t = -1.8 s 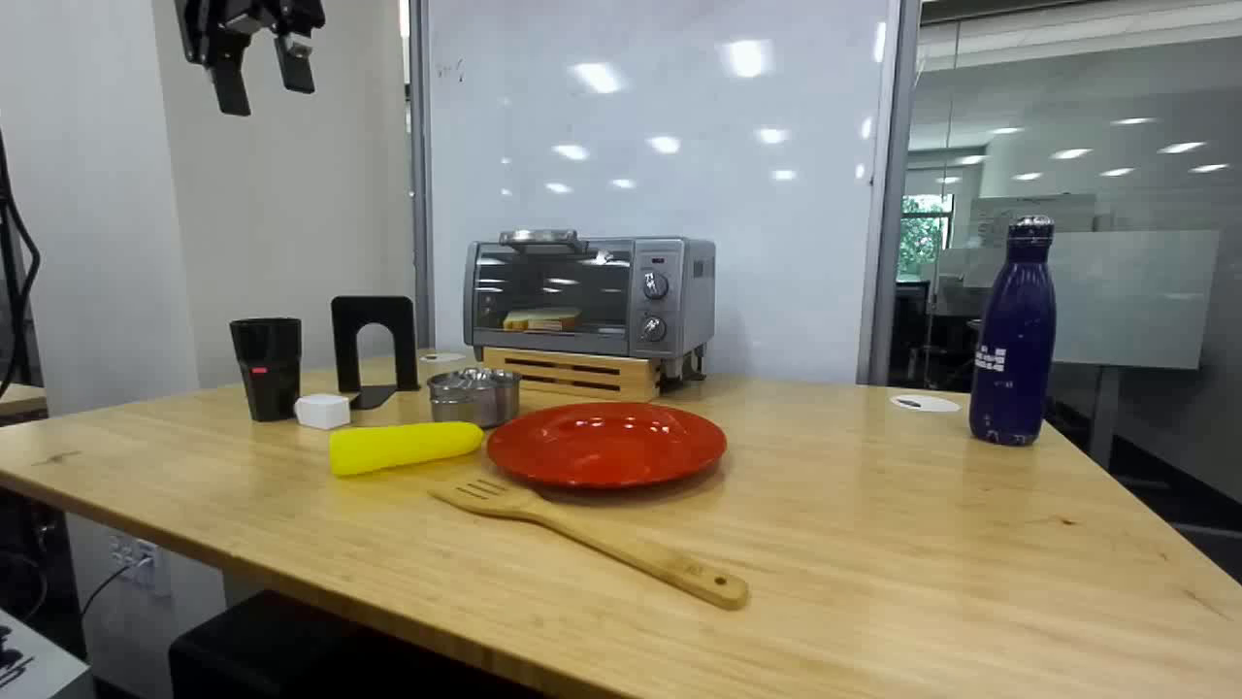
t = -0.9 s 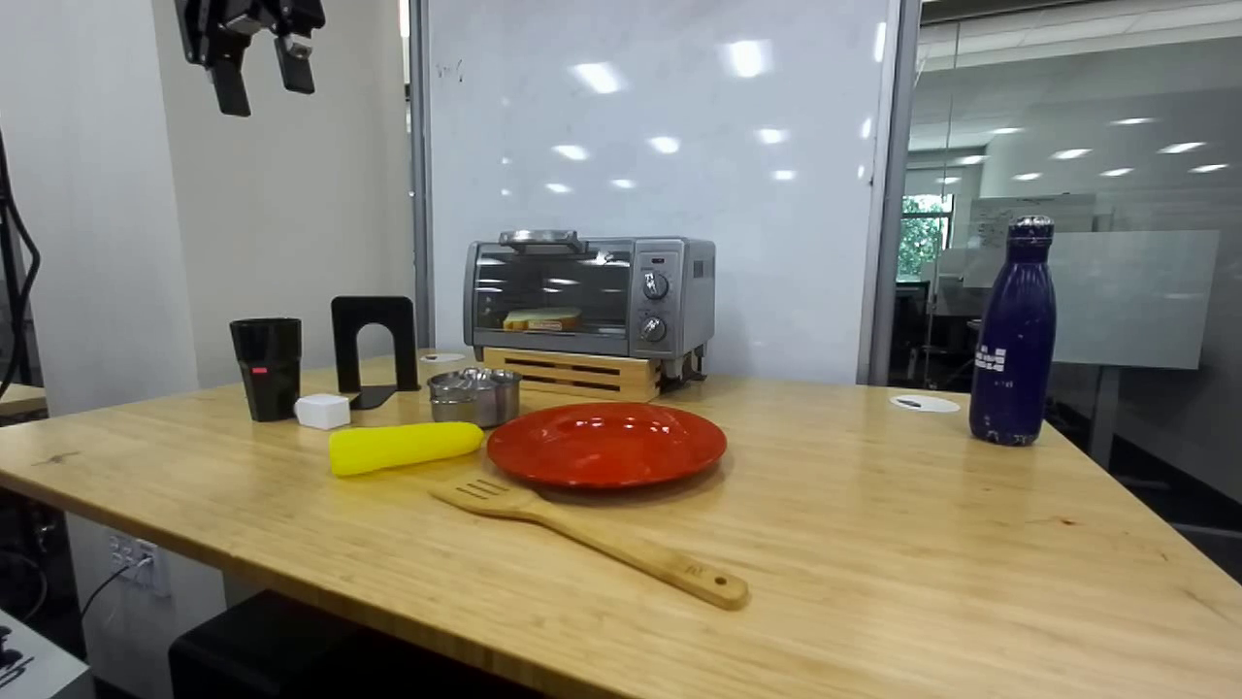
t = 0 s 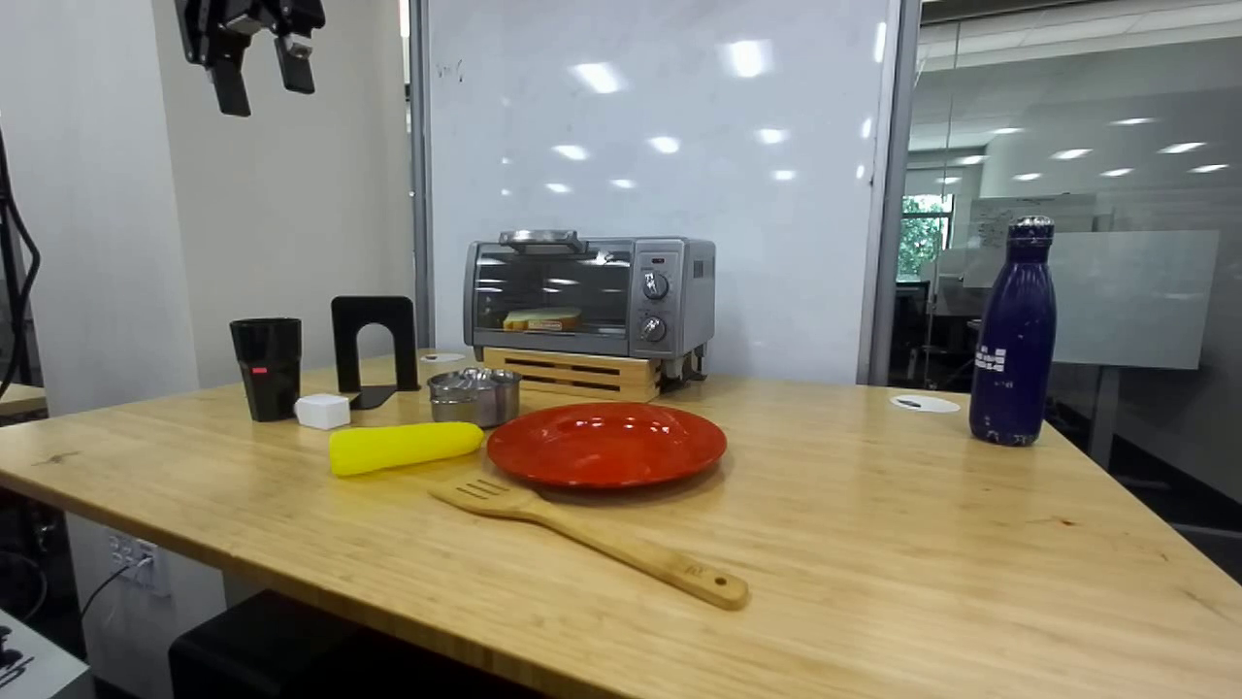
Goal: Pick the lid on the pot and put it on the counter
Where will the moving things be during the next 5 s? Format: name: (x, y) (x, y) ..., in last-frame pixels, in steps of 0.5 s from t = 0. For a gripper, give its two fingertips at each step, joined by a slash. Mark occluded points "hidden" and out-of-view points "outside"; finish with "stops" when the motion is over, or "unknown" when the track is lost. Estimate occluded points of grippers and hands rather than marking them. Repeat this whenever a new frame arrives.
gripper: (302, 90)/(241, 111) (303, 90)/(241, 112) (418, 123)/(337, 132) (543, 205)/(456, 206) (548, 250)/(478, 253) (551, 250)/(481, 252) (533, 253)/(468, 256) (499, 283)/(444, 281) (495, 287)/(444, 280) (507, 315)/(461, 315) (502, 337)/(459, 342)

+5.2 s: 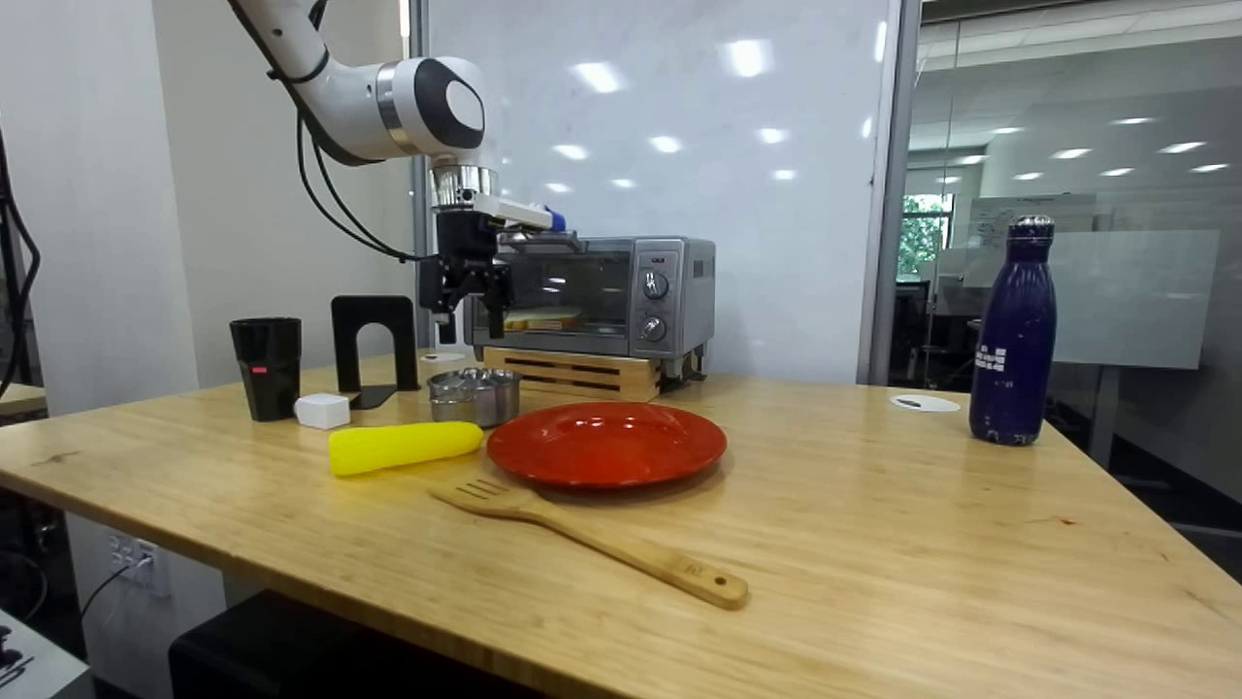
silver metal pot lid: (473, 379) (473, 379) (473, 379) (473, 379) (496, 358) (538, 319) (581, 280) (628, 280) (674, 308) (713, 352) (740, 408)
gripper: (495, 338)/(452, 343) (488, 349)/(444, 357) (485, 362)/(446, 371) (478, 369)/(462, 373) (478, 352)/(477, 353) (501, 263)/(499, 263) (577, 235)/(575, 235) (628, 271)/(625, 271) (675, 285)/(672, 285) (722, 354)/(719, 354) (765, 434)/(762, 434)

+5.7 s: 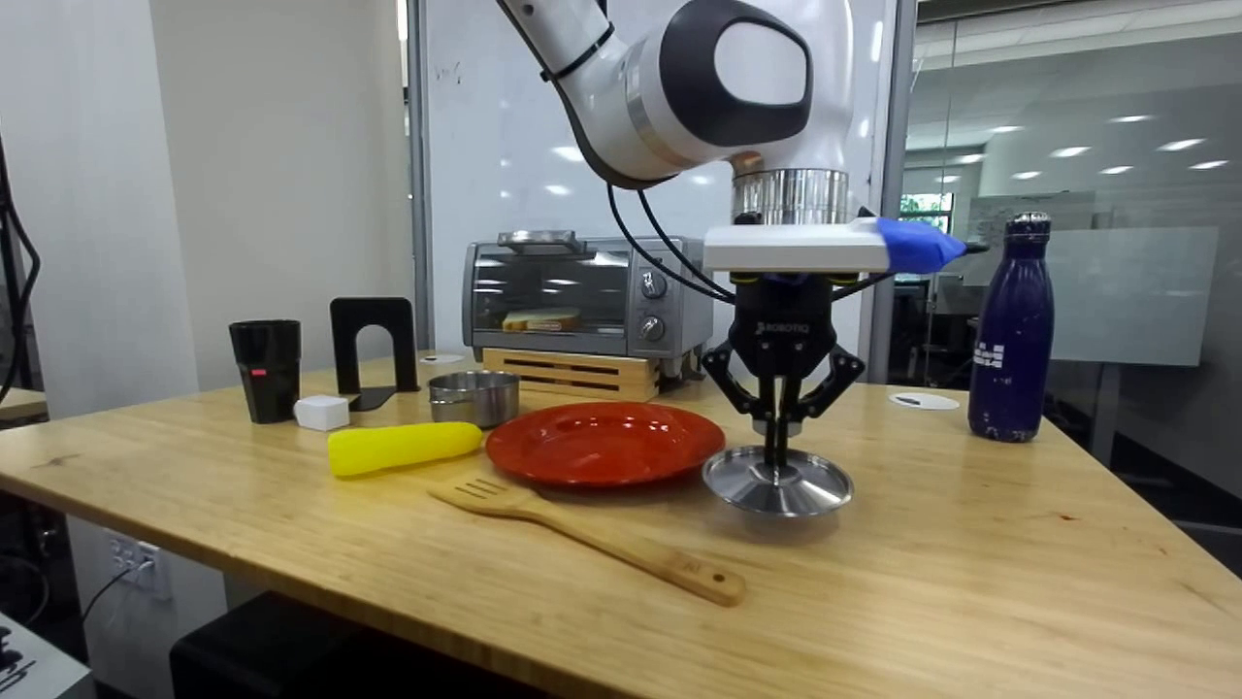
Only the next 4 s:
silver metal pot lid: (776, 482) (765, 478) (765, 478) (774, 489) (761, 507) stops
gripper: (779, 465)/(776, 465) (765, 461)/(762, 460) (766, 462)/(763, 462) (776, 472)/(773, 472) (772, 484)/(747, 482) (761, 432)/(686, 425) (636, 269)/(558, 266) (537, 256)/(474, 259) (473, 254)/(407, 256)

